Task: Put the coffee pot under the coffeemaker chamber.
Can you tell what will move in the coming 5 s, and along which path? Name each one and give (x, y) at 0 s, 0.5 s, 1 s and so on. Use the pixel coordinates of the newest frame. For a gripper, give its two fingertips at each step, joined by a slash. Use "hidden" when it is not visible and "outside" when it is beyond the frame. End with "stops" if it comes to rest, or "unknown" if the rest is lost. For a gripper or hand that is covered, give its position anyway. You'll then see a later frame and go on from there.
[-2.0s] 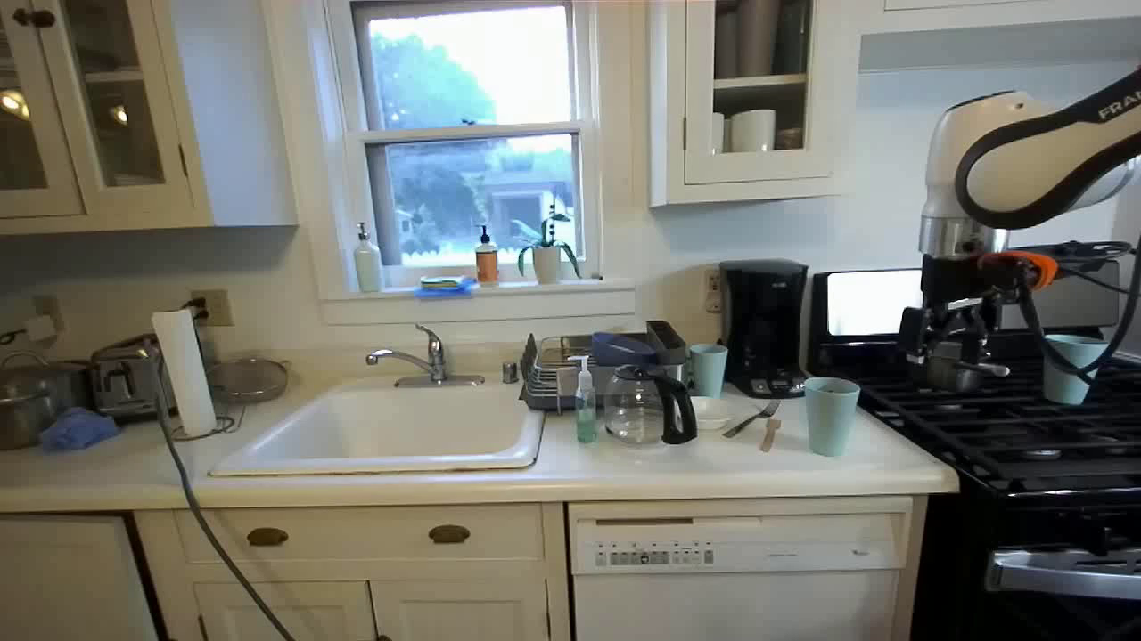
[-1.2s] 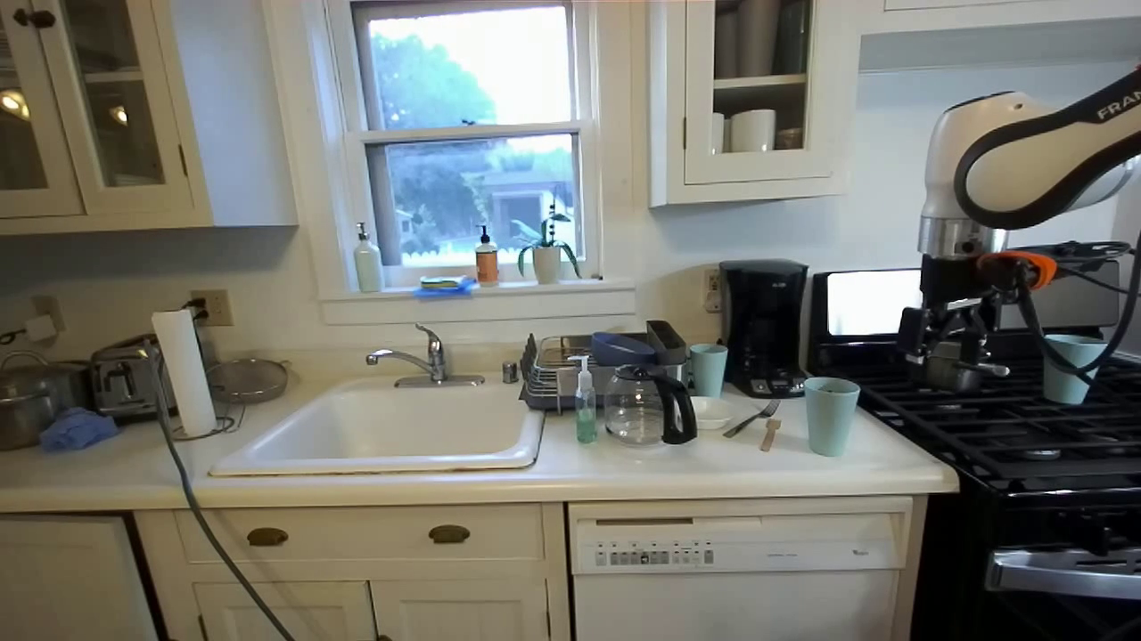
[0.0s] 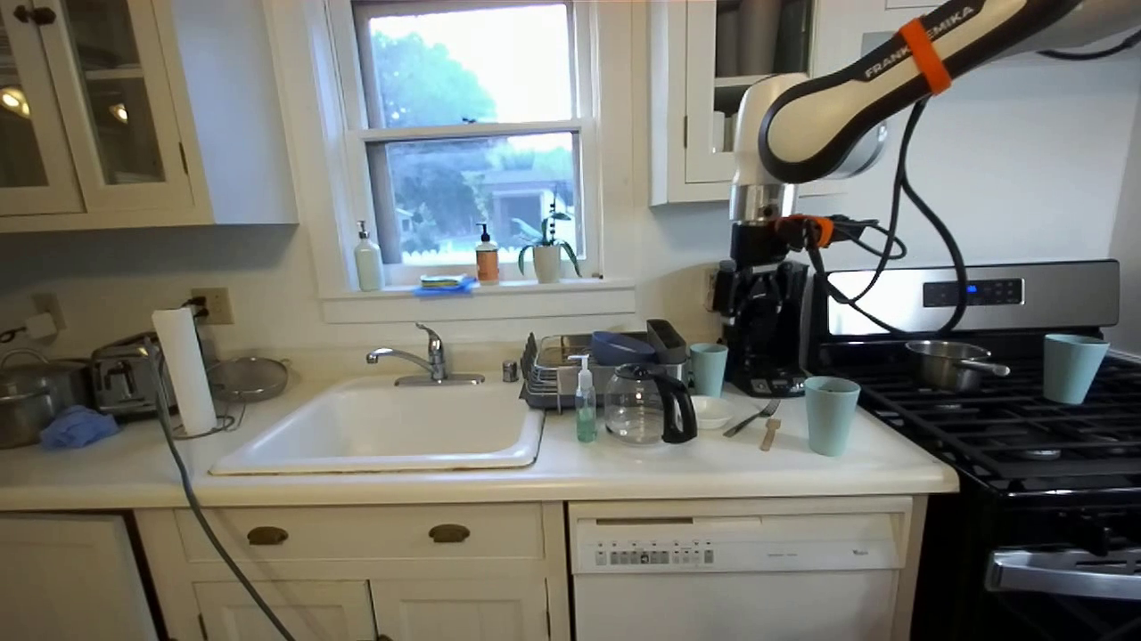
glass coffee pot with black handle: (649, 406) (649, 406) (649, 406) (649, 406) (649, 406) (649, 406) (650, 404) (651, 403) (657, 398) (660, 392) (669, 380)
gripper: (767, 329)/(732, 339) (730, 350)/(694, 360) (728, 348)/(692, 358) (703, 360)/(669, 371) (692, 371)/(659, 382) (682, 379)/(658, 387) (673, 389)/(662, 393) (675, 388)/(664, 393) (679, 374)/(668, 377) (684, 378)/(672, 380) (689, 359)/(677, 361)

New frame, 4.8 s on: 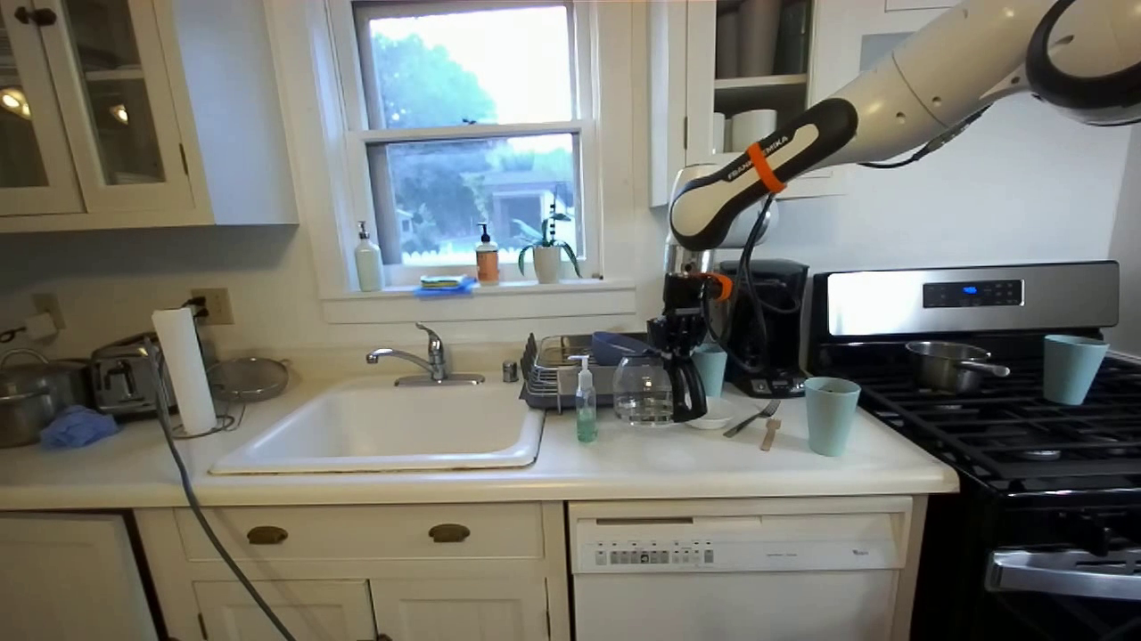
glass coffee pot with black handle: (658, 388) (685, 368) (735, 345) (773, 345) (784, 345) (782, 346) stops
gripper: (682, 368)/(670, 370) (712, 347)/(699, 347) (765, 326)/(749, 324) (792, 327)/(775, 327) (795, 327)/(778, 327) (791, 328)/(774, 328) (785, 330)/(770, 330) stops

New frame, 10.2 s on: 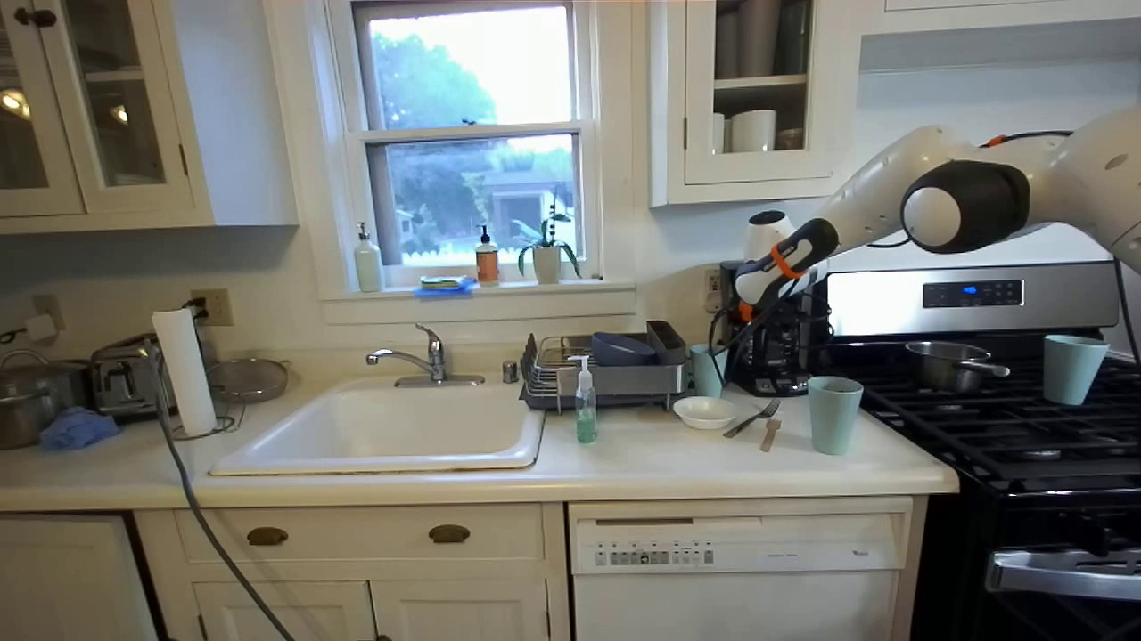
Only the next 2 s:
gripper: (779, 340)/(742, 335) (789, 340)/(751, 337) (791, 331)/(752, 328) (811, 311)/(769, 310) (865, 286)/(817, 286)

